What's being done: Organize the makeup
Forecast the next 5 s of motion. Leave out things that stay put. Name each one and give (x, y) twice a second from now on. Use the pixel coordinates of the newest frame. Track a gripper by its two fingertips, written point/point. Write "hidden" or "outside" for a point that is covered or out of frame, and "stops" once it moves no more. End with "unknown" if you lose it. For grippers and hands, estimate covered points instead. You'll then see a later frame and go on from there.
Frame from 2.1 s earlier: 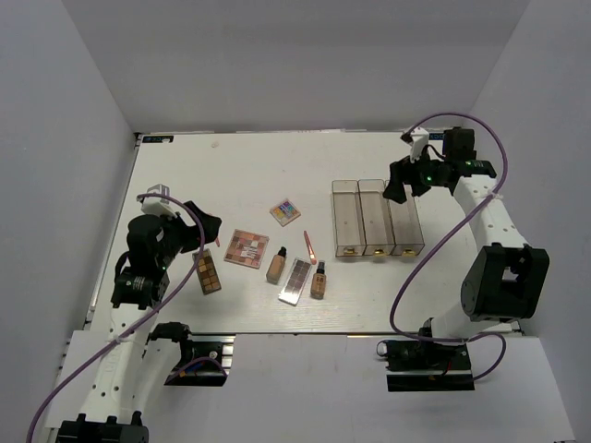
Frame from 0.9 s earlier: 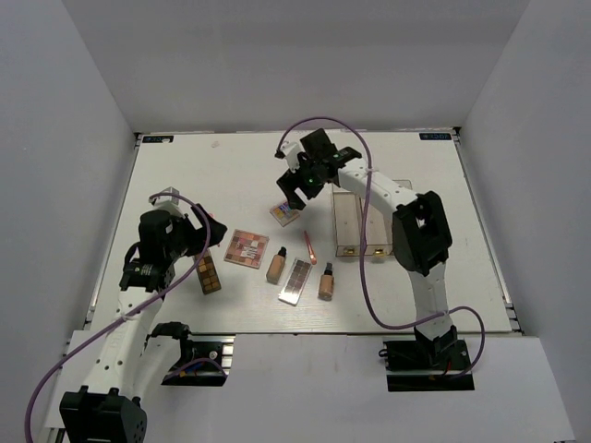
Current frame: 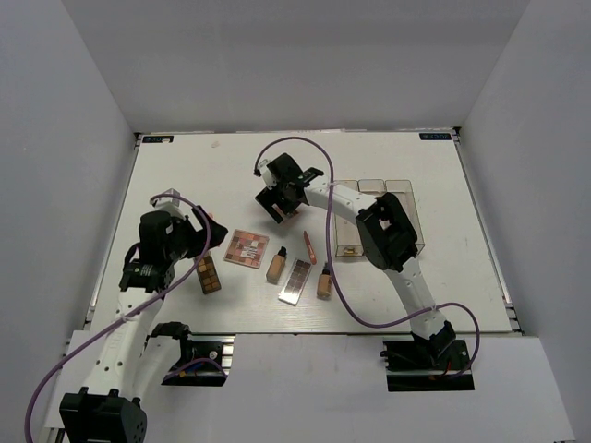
small multicolor eyeshadow palette: (285, 212) (285, 212) (286, 211) (287, 209) (293, 201) (324, 187) (350, 187) (348, 192) (346, 194) (346, 196) (346, 202)
robot's left gripper: (201, 239)/(225, 229) (201, 240)/(225, 230) (201, 240)/(225, 230) (201, 241)/(225, 231) (203, 246)/(226, 235) (206, 251)/(228, 239) stops
robot's right gripper: (276, 218)/(294, 201) (276, 217)/(293, 200) (278, 218)/(296, 202) (279, 218)/(295, 205) (282, 209)/(298, 195) (323, 193)/(341, 175) (349, 187)/(367, 170) (347, 195)/(366, 179) (345, 197)/(363, 182) stops

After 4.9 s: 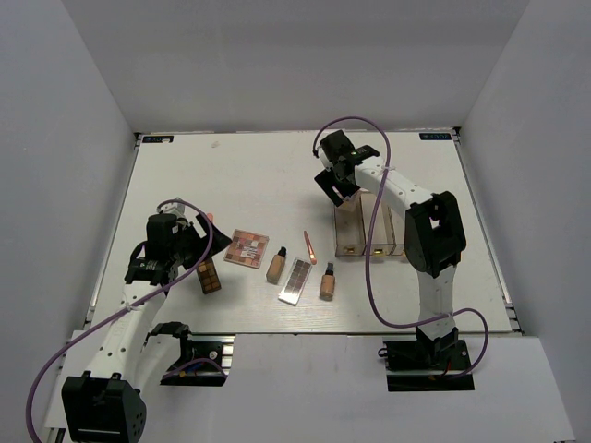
long brown eyeshadow palette: (207, 271) (207, 271) (207, 271) (207, 271) (206, 268) (231, 229) (301, 186) (347, 195) (346, 202) (345, 211) (344, 217)
robot's left gripper: (207, 252)/(230, 240) (205, 255)/(224, 243) (193, 263)/(212, 252) (189, 274)/(214, 263) (195, 272)/(212, 265) (219, 224)/(235, 217) (294, 185)/(308, 180) (342, 194)/(356, 190) (340, 200)/(355, 196) (338, 202)/(358, 196) (338, 191)/(358, 185)
robot's right gripper: (343, 201)/(363, 184) (337, 197)/(352, 185) (313, 198)/(323, 183) (310, 204)/(320, 190) (313, 200)/(323, 186) (321, 192)/(330, 181) (357, 162)/(369, 156) (377, 160)/(391, 155) stops

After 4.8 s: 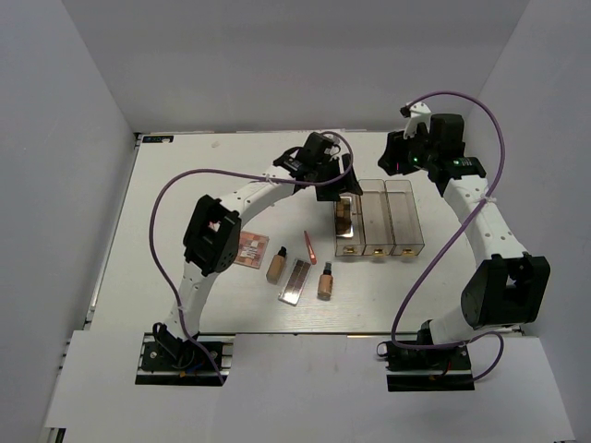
long clear-cased eyeshadow palette: (295, 281) (295, 281) (295, 281) (295, 281) (295, 281) (301, 273) (314, 255) (338, 217) (348, 205) (349, 215) (347, 223)
robot's left gripper: (341, 198)/(361, 192) (302, 195)/(319, 192) (288, 233)/(312, 237) (295, 260)/(318, 266) (289, 265)/(310, 272) (290, 270)/(308, 276) (303, 254)/(321, 259) (334, 197)/(354, 197) (343, 195)/(360, 192) (340, 201)/(361, 198) (324, 185)/(337, 182)
robot's right gripper: (380, 162)/(394, 158) (368, 172)/(382, 165) (357, 190)/(368, 181) (357, 192)/(368, 183) (358, 196)/(369, 187) (360, 194)/(371, 185) (361, 191)/(372, 182) (371, 182)/(384, 175) (379, 177)/(393, 171) stops

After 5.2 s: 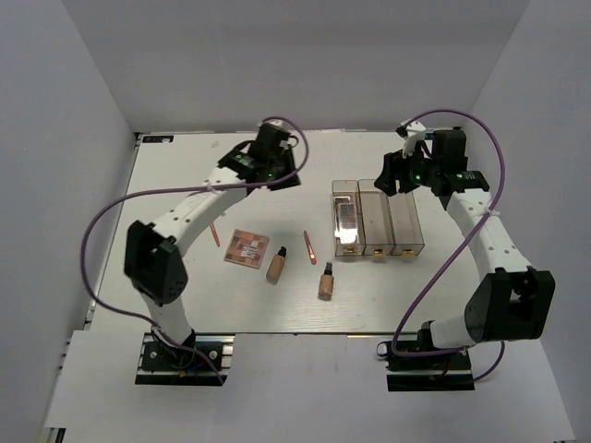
robot's left gripper: (289, 185)/(299, 183) (229, 236)/(259, 236) (233, 248)/(261, 252) (231, 242)/(259, 246) (229, 238)/(257, 243) (238, 237)/(242, 235) (234, 268)/(246, 252) (236, 277)/(245, 256) (231, 274)/(237, 253) (228, 273)/(233, 253) (231, 263)/(236, 244)
robot's right gripper: (376, 183)/(392, 175) (370, 186)/(388, 176) (368, 190)/(387, 179) (368, 192)/(386, 181) (361, 199)/(375, 185) (327, 202)/(331, 190) (283, 216)/(289, 199) (259, 232)/(268, 217) (249, 242)/(258, 227) (249, 243)/(258, 229) (249, 245)/(256, 232)

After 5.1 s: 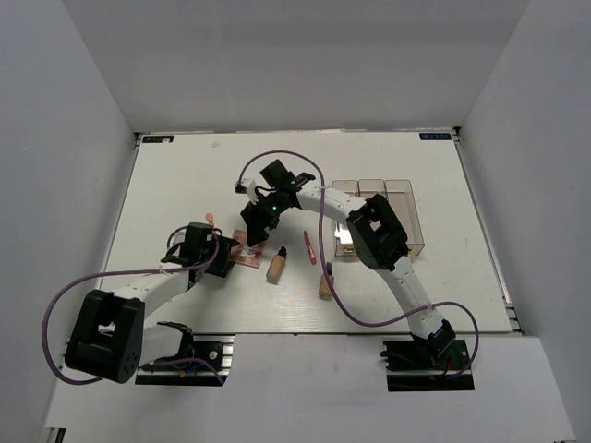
robot's left gripper: (232, 262)/(236, 243) (234, 258)/(238, 239) (234, 258)/(239, 239) (235, 257)/(239, 238) (235, 256)/(240, 238) (234, 257)/(239, 236) (233, 256)/(238, 231) (233, 253)/(237, 228) (233, 250)/(237, 226) (236, 243)/(241, 218) (240, 238)/(247, 215)
robot's right gripper: (249, 245)/(256, 232) (252, 245)/(259, 233) (256, 247)/(262, 235) (254, 241)/(260, 230) (255, 241)/(260, 230) (255, 242)/(260, 232) (255, 242)/(260, 232) (256, 243)/(260, 233) (258, 244)/(262, 235) (260, 245)/(264, 236) (260, 249)/(265, 241)

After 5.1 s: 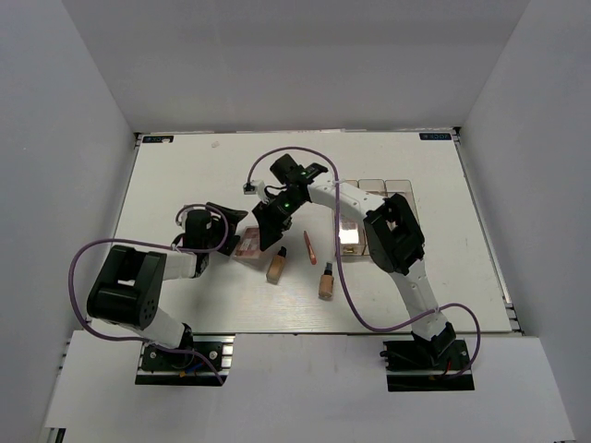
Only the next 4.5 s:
square pink eyeshadow palette: (250, 243) (256, 251) (266, 260) stops
square foundation bottle: (276, 266) (278, 268) (285, 273) stops
robot's left gripper: (240, 238)/(247, 215) (243, 238)/(253, 216) (253, 251)/(263, 229) (241, 262)/(254, 238) (231, 280)/(246, 256) (245, 282)/(259, 256) (259, 283)/(273, 258) (268, 278)/(281, 253) stops
robot's right gripper: (260, 249)/(265, 242) (263, 257)/(269, 250) (259, 251)/(264, 242) (270, 246)/(277, 232) (278, 247)/(286, 231) (286, 252)/(293, 237) (284, 257)/(290, 244) (286, 261)/(290, 250) stops

